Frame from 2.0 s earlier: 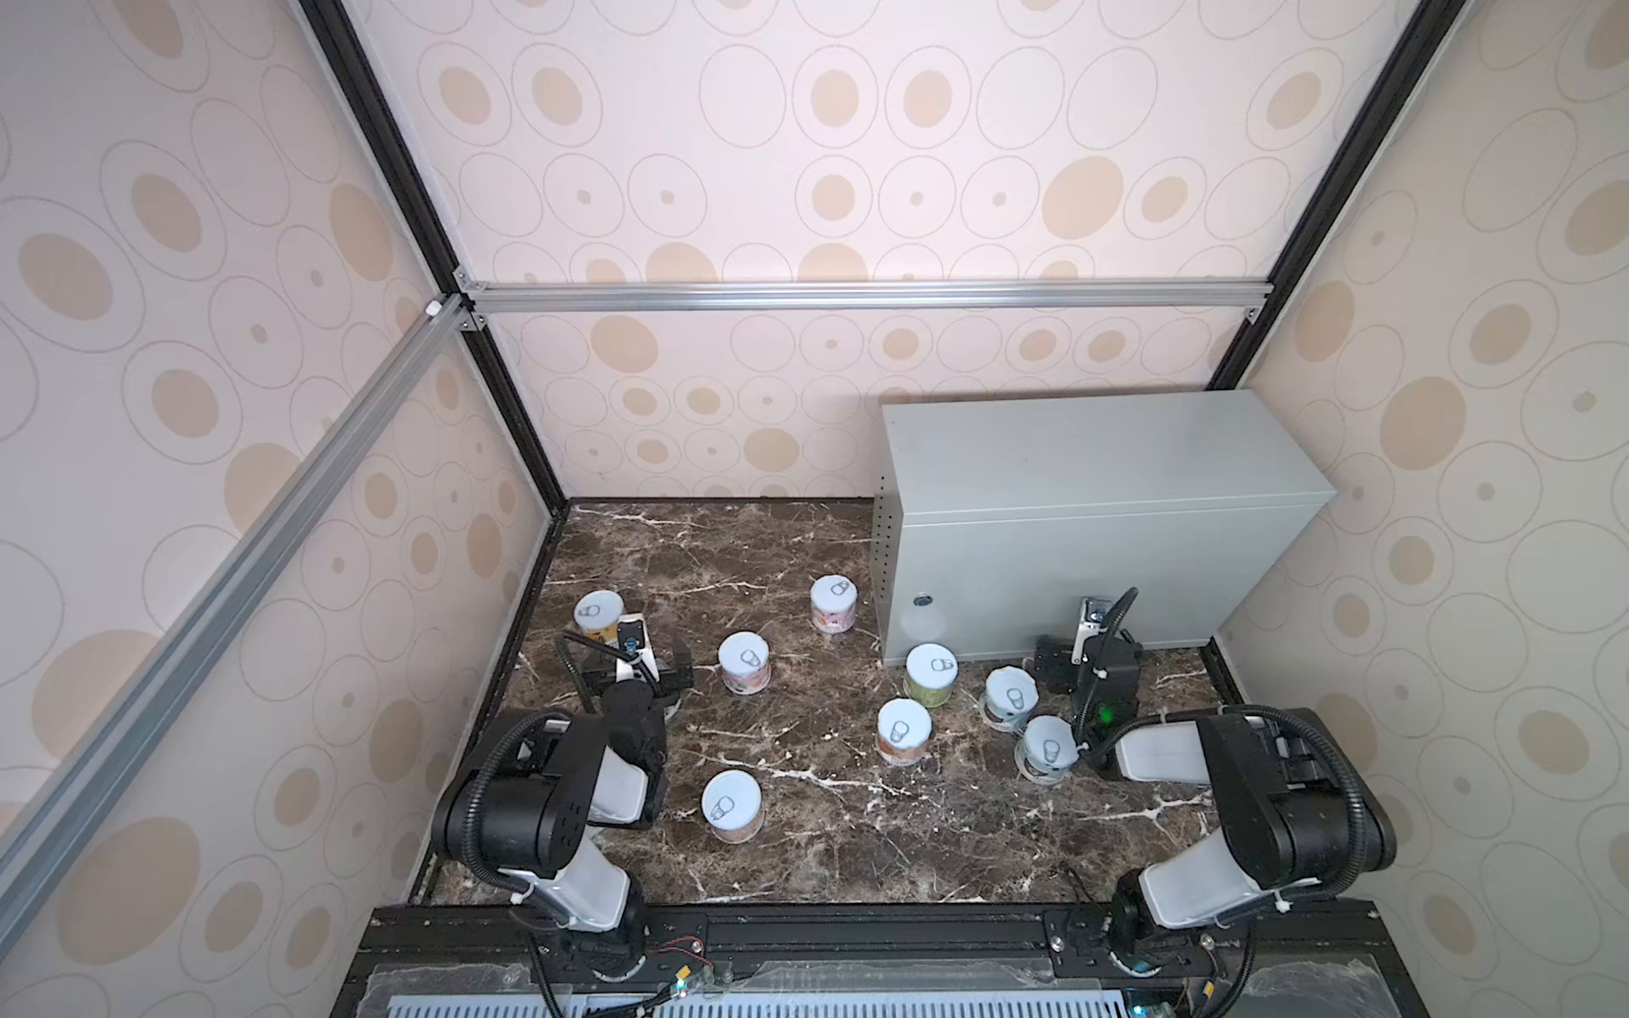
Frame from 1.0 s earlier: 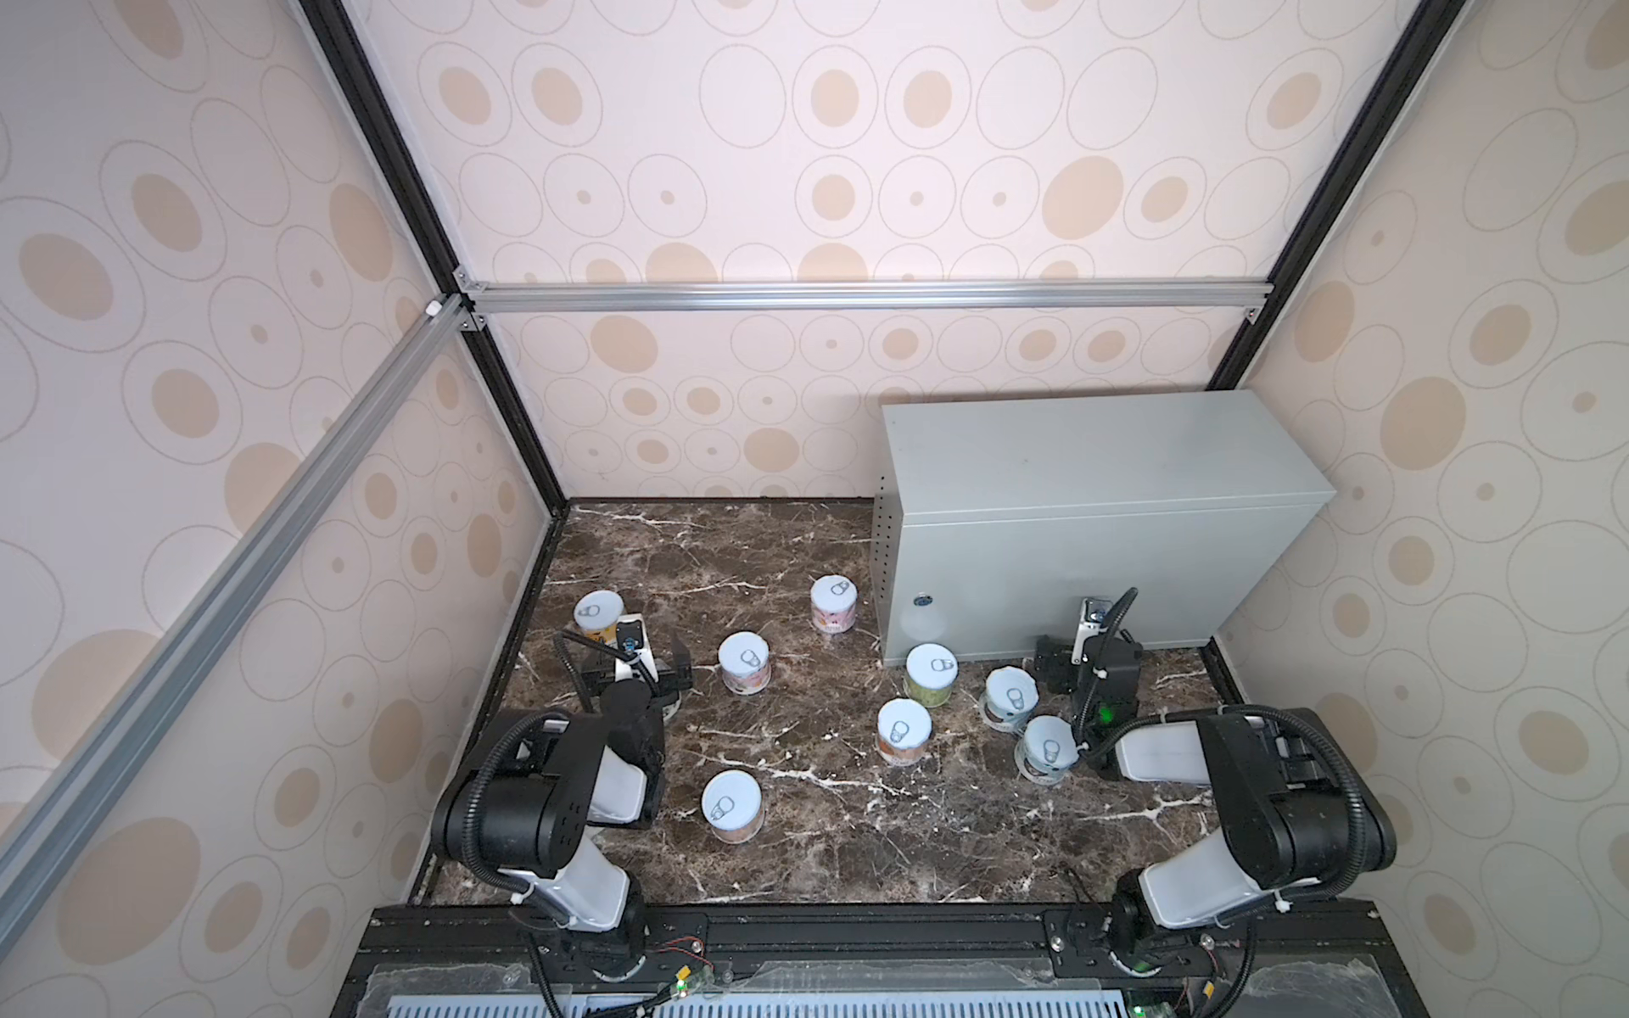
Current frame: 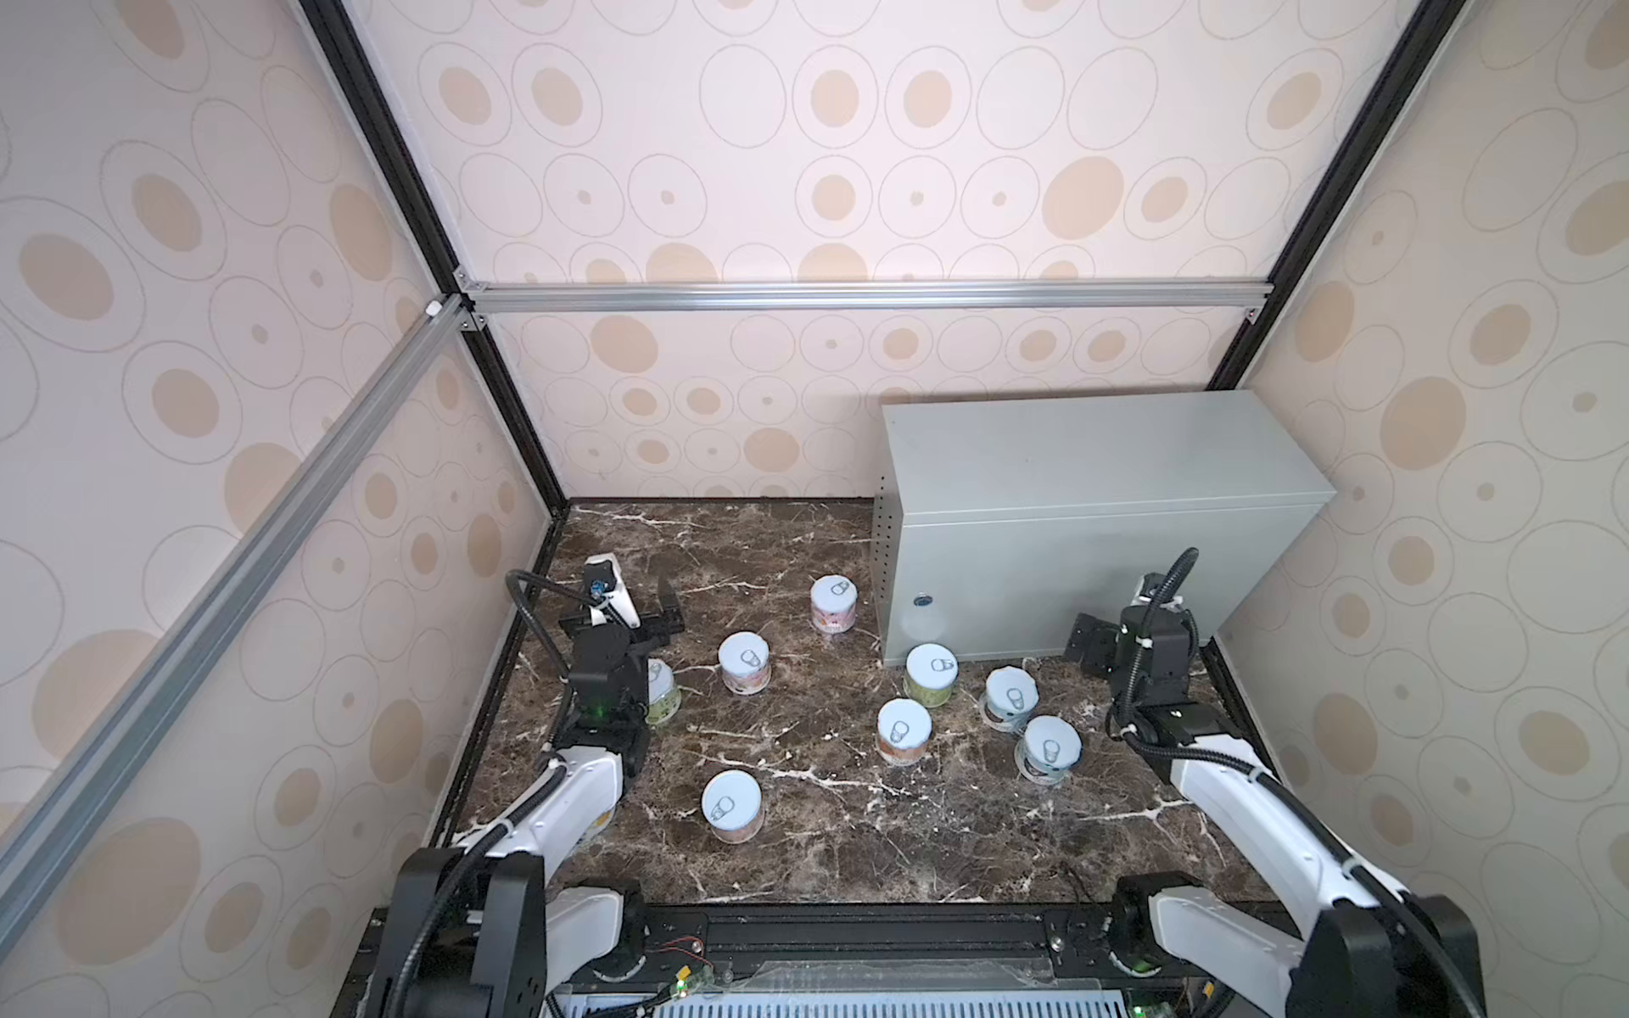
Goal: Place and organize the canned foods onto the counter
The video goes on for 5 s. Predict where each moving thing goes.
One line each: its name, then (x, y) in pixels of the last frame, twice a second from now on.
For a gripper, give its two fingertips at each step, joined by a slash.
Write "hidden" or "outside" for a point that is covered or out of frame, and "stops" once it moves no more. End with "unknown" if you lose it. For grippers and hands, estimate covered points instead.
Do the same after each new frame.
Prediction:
light blue labeled can: (1046, 748) (1046, 748) (1046, 748) (1046, 748) (1046, 748) (1046, 748) (1046, 748) (1046, 748) (1051, 731) (1083, 688) (1135, 603)
robot's left gripper: (589, 585)/(661, 573) (666, 586)/(737, 585) (732, 637)/(801, 642) (764, 653)/(831, 663) (768, 673)/(833, 684) (771, 692)/(833, 705) (768, 694)/(831, 707) (765, 689)/(829, 700) (771, 676)/(836, 689) (771, 621)/(844, 638) (796, 555)/(873, 577)
robot's right gripper: (1085, 619)/(1157, 639) (1057, 673)/(1127, 689) (1035, 713)/(1106, 729) (1022, 723)/(1091, 740) (1014, 735)/(1079, 754) (1013, 742)/(1076, 763) (1018, 744)/(1073, 766) (1021, 746)/(1071, 765) (1021, 736)/(1074, 747) (1052, 702)/(1111, 707) (1091, 613)/(1160, 615)

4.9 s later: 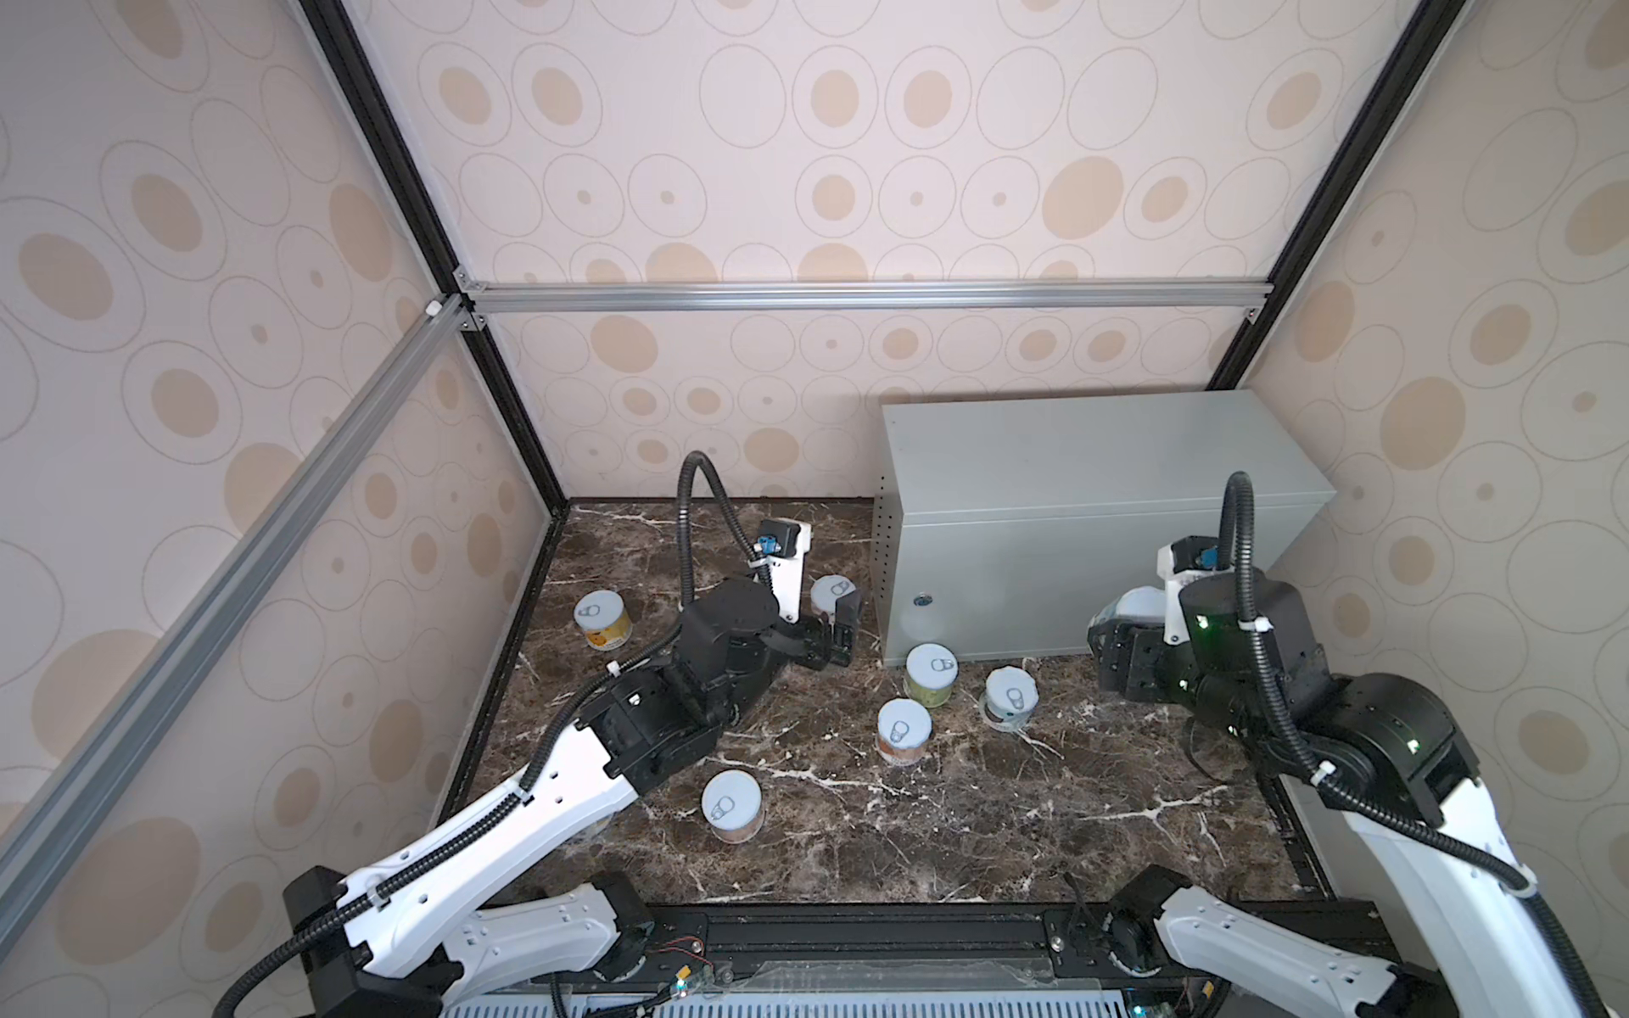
light blue labeled can: (1130, 629) (1156, 501) (1168, 471) (1169, 467) (1170, 462) (1171, 458) (1181, 454) (1187, 447) (1178, 430) stops
robot's left gripper: (787, 571)/(864, 593) (823, 512)/(901, 535) (836, 520)/(911, 544) (838, 520)/(911, 545) (848, 531)/(917, 555) (844, 535)/(912, 560) (836, 544)/(904, 568) stops
robot's right gripper: (1091, 634)/(1159, 637) (1108, 510)/(1177, 520) (1132, 465)/(1196, 479) (1140, 459)/(1202, 474) (1146, 452)/(1206, 468) (1132, 455)/(1209, 474) (1143, 478)/(1218, 501) (1155, 468)/(1211, 489) (1147, 447)/(1195, 466) (1137, 441)/(1199, 465) (1165, 461)/(1184, 470)

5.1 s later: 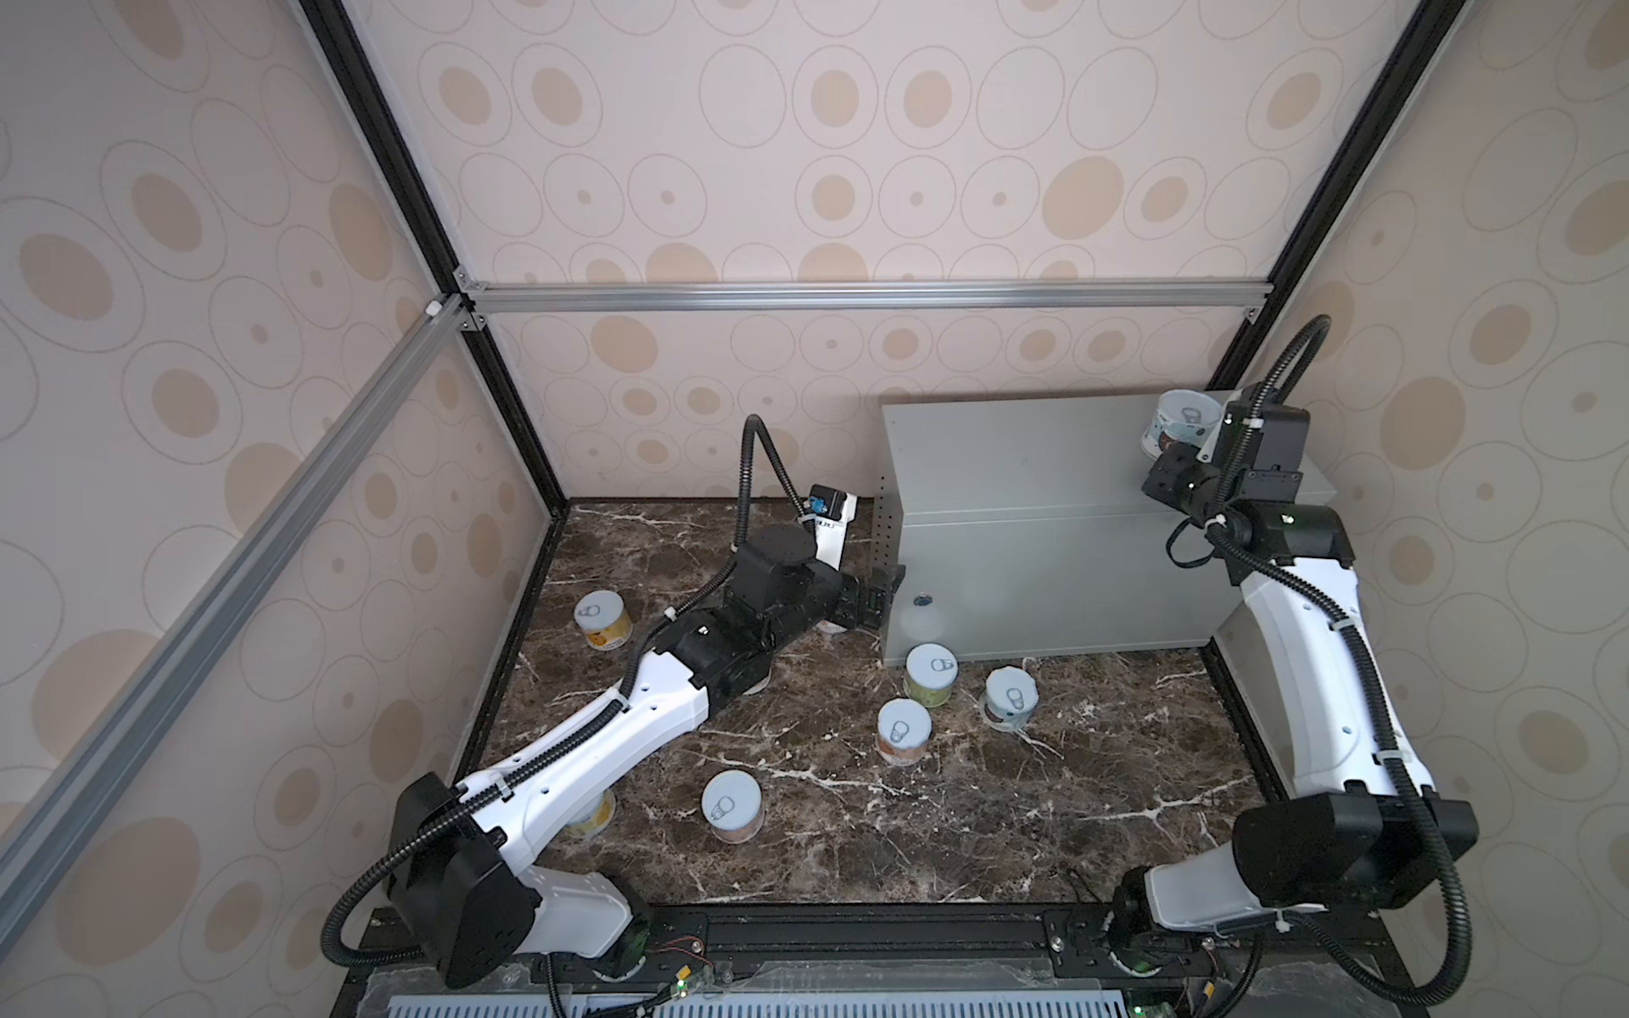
robot's left gripper: (834, 547)/(900, 569) (836, 546)/(902, 568) (835, 551)/(901, 572) (820, 553)/(886, 574) (788, 570)/(857, 589) (766, 629)/(833, 646) (758, 678)/(821, 688) (766, 701)/(828, 710) (784, 702)/(844, 714) stops
robot's right gripper: (1164, 463)/(1181, 471) (1168, 457)/(1178, 462) (1165, 446)/(1175, 451) (1148, 444)/(1201, 467) (1158, 475)/(1234, 505) (1124, 609)/(1195, 634) (1025, 703)/(1089, 713) (989, 711)/(1052, 721) (978, 705)/(1037, 714) (973, 706)/(1026, 714) (979, 701)/(1025, 709)

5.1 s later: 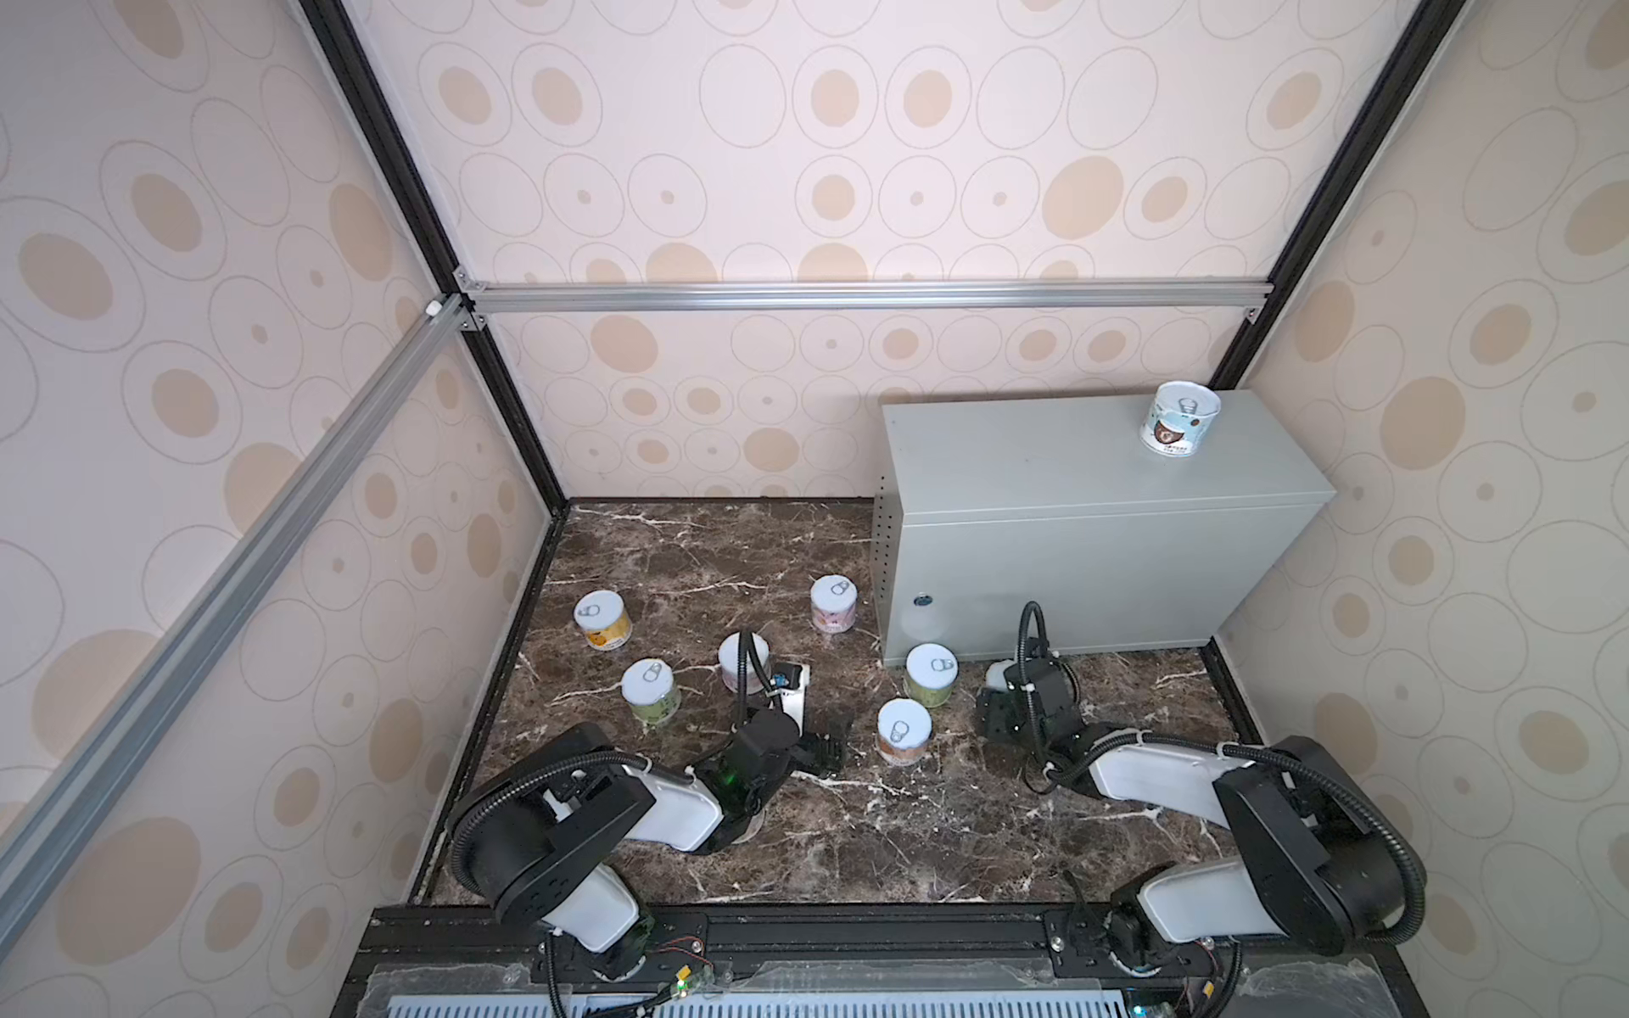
light blue labeled can: (1008, 692) (1016, 692) (1035, 667) (1055, 641) (1079, 586) (1107, 524) (1163, 509) (1191, 489) (1193, 476) (1194, 464) (1194, 458)
robot's left gripper: (793, 703)/(851, 718) (791, 698)/(850, 712) (788, 693)/(848, 707) (802, 654)/(864, 669) (820, 596)/(887, 615) (841, 544)/(910, 564) (835, 507)/(904, 521) (838, 485)/(907, 499) (831, 478)/(898, 490) stops
robot's right gripper: (979, 702)/(1025, 709) (990, 705)/(1036, 712) (1007, 696)/(1055, 703) (1028, 663)/(1080, 668) (1042, 606)/(1099, 609) (1075, 548)/(1135, 553) (1126, 527)/(1186, 541) (1153, 504)/(1214, 522) (1154, 486)/(1213, 505) (1158, 478)/(1216, 497) (1155, 470)/(1212, 489)

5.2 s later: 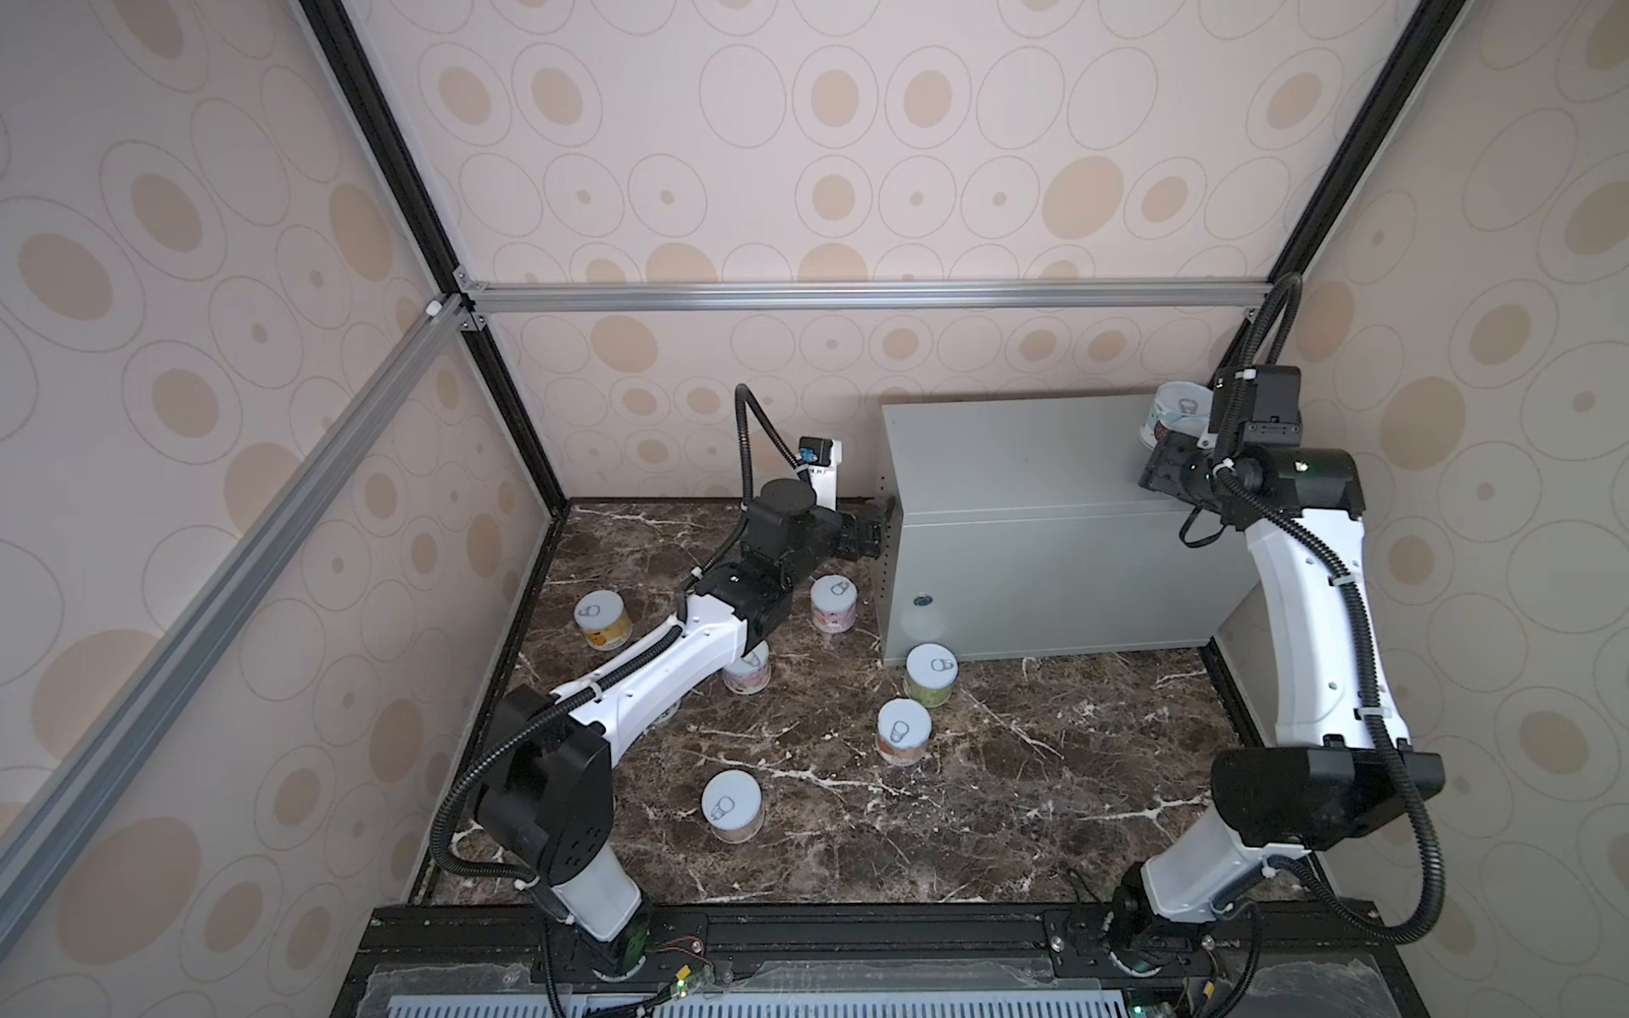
robot's left gripper: (827, 489)/(890, 500) (826, 492)/(889, 502) (826, 492)/(889, 502) (826, 491)/(888, 501) (803, 471)/(867, 478) (795, 498)/(857, 504) (780, 558)/(842, 563) (743, 594)/(808, 598) (717, 670)/(781, 670) (710, 696)/(773, 692) (712, 693)/(775, 690)
robot's right gripper: (1156, 465)/(1212, 485) (1157, 458)/(1214, 479) (1146, 455)/(1223, 482) (1153, 452)/(1233, 479) (1183, 457)/(1273, 485) (1180, 509)/(1239, 528) (1086, 568)/(1159, 576) (982, 650)/(1053, 629) (918, 726)/(977, 696) (880, 763)/(934, 733) (872, 761)/(926, 732)

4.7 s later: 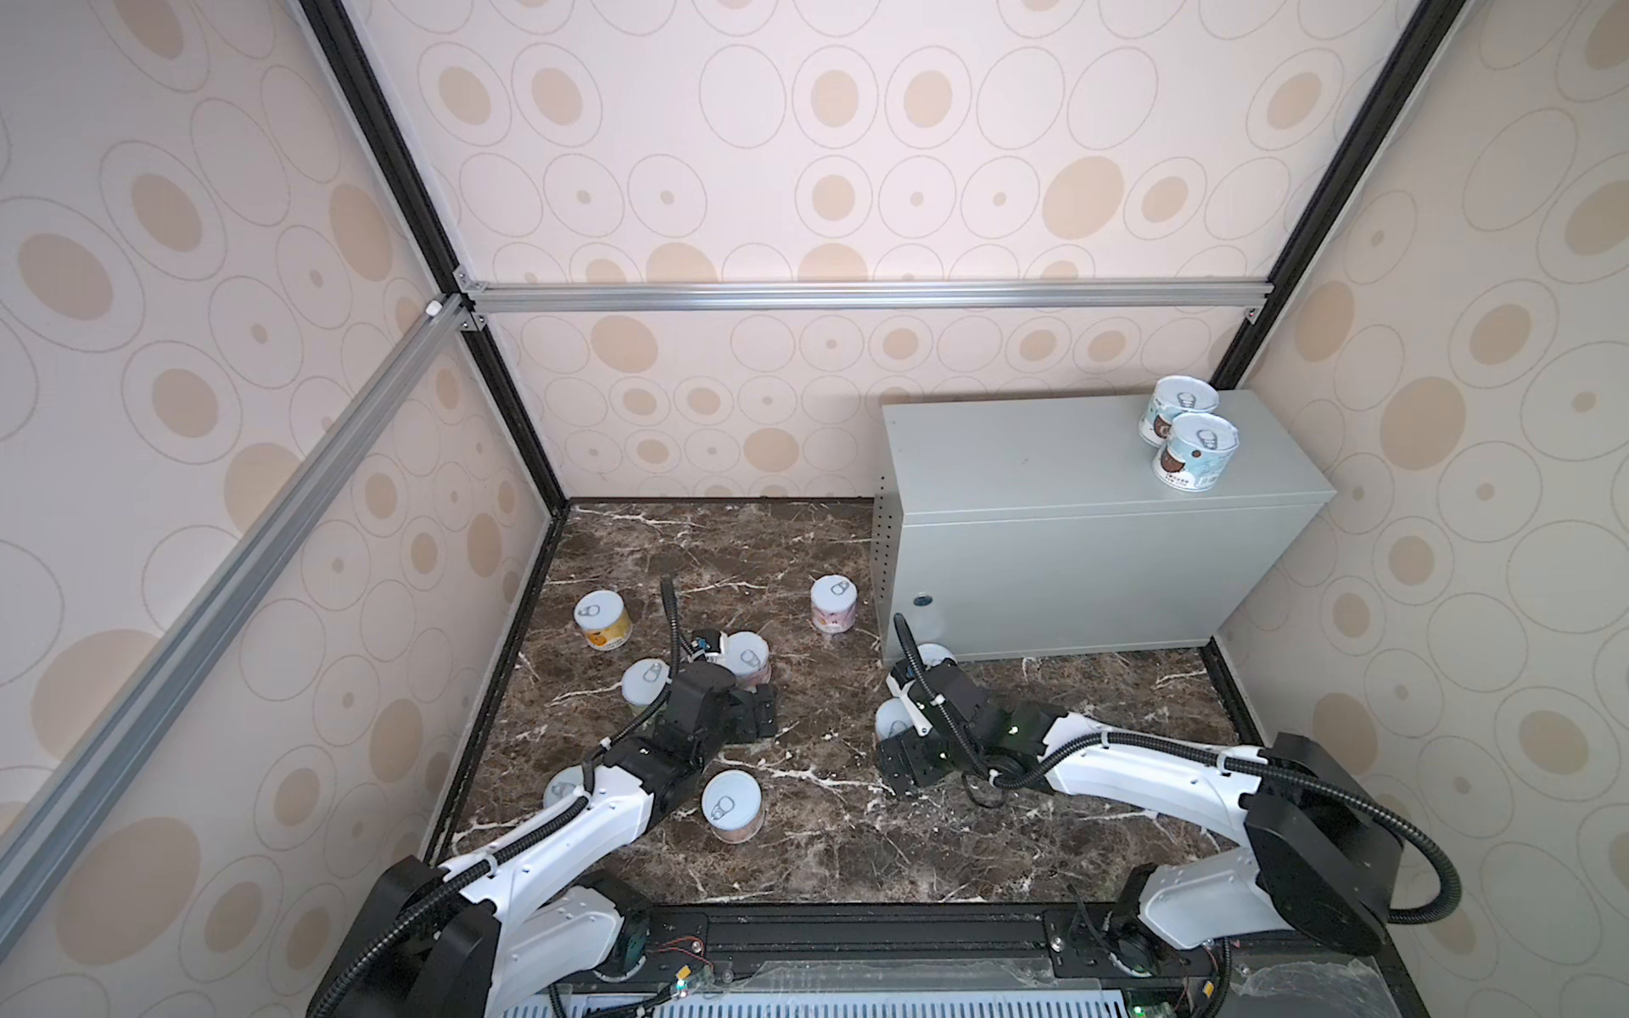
peach pink labeled can: (904, 730) (902, 730) (896, 730) (893, 730) (899, 733) (922, 710) (937, 677) (996, 583) (1051, 511) (1089, 484) (1095, 450)
robot's left gripper: (710, 693)/(773, 690) (712, 695)/(774, 691) (712, 693)/(775, 690) (712, 693)/(775, 689) (711, 687)/(774, 683) (712, 668)/(776, 665) (724, 635)/(791, 638) (742, 583)/(813, 592) (767, 538)/(840, 550) (785, 524)/(857, 538) (788, 536)/(858, 551)
robot's right gripper: (875, 762)/(929, 733) (871, 759)/(923, 732) (859, 749)/(906, 725) (858, 746)/(897, 725) (867, 750)/(907, 727) (890, 720)/(934, 697) (914, 679)/(964, 654) (954, 593)/(1012, 573) (1008, 510)/(1071, 498) (1059, 477)/(1120, 478) (1058, 445)/(1114, 449)

